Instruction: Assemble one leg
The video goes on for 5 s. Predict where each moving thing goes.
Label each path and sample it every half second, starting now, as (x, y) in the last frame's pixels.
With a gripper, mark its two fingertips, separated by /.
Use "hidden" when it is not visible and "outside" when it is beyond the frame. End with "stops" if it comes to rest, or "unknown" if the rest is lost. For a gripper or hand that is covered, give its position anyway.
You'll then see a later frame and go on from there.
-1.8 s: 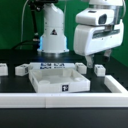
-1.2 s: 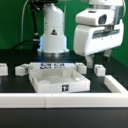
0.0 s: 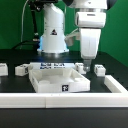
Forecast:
white square tabletop: (58, 80) (58, 80) (58, 80) (58, 80) (58, 80) (58, 80) (58, 80) (58, 80) (56, 81) (58, 81) (66, 82)
gripper: (86, 71)/(84, 65) (82, 71)/(78, 66) (81, 73)/(76, 67) (62, 69)/(59, 64) (61, 70)/(59, 65) (59, 71)/(56, 66) (58, 77)/(55, 71) (56, 77)/(54, 72) (55, 75)/(55, 74) (55, 75)/(55, 74) (68, 75)/(68, 74)

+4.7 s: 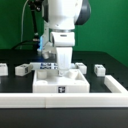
white square tabletop: (60, 81) (70, 83) (79, 85) (85, 86) stops
gripper: (58, 75)/(58, 74) (74, 76)/(74, 75) (83, 79)/(83, 78) (84, 81)/(81, 76) (84, 82)/(80, 75) (87, 71)/(85, 66) (87, 70)/(86, 65) (83, 68)/(93, 64) (89, 67)/(104, 64) (89, 66)/(107, 65) (90, 66)/(107, 65)

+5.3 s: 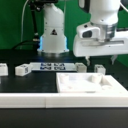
white table leg with tags: (100, 70) (100, 70) (100, 70) (100, 70) (100, 70) (101, 70) (101, 62) (100, 58) (100, 57) (100, 54) (102, 53)
gripper: (92, 65)/(109, 64) (93, 66)/(110, 65) (91, 66)/(107, 66) (92, 68)/(108, 68) (93, 70)/(108, 70) (97, 70)/(104, 70) (98, 63)/(105, 63) (96, 57)/(104, 57) (94, 54)/(102, 54) (94, 53)/(102, 52) (97, 51)/(106, 50)

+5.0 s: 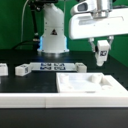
white table leg with tags: (102, 53) (100, 54) (98, 57) (103, 63) (107, 68) (110, 73) (109, 76) stops
gripper: (97, 51)/(106, 50) (97, 51)/(106, 50) (93, 54)/(101, 54) (99, 57)/(108, 57) (104, 68)/(113, 67) (104, 71)/(113, 70) (103, 75)/(112, 74) (99, 76)/(115, 75) (97, 76)/(117, 74) (96, 68)/(116, 67) (100, 71)/(119, 67)

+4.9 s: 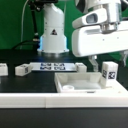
gripper: (100, 70)/(120, 67) (100, 70)/(119, 65) (101, 70)/(122, 66) (104, 70)/(118, 67) (105, 69)/(115, 68) (103, 68)/(114, 68) (104, 68)/(114, 68) (100, 68)/(121, 67) (101, 71)/(126, 69) (100, 73)/(122, 71) (105, 73)/(118, 72)

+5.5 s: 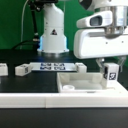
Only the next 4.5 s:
white table leg with tags: (110, 78) (110, 78) (110, 78) (110, 78) (110, 78) (110, 78) (110, 78) (109, 78) (108, 78) (107, 78)
gripper: (106, 73)/(116, 72) (105, 73)/(116, 73) (105, 73)/(115, 74) (107, 72)/(114, 74) (103, 72)/(120, 75) (100, 72)/(124, 74) (98, 72)/(121, 72) (96, 72)/(118, 71) (102, 72)/(112, 72) (101, 72)/(112, 72)

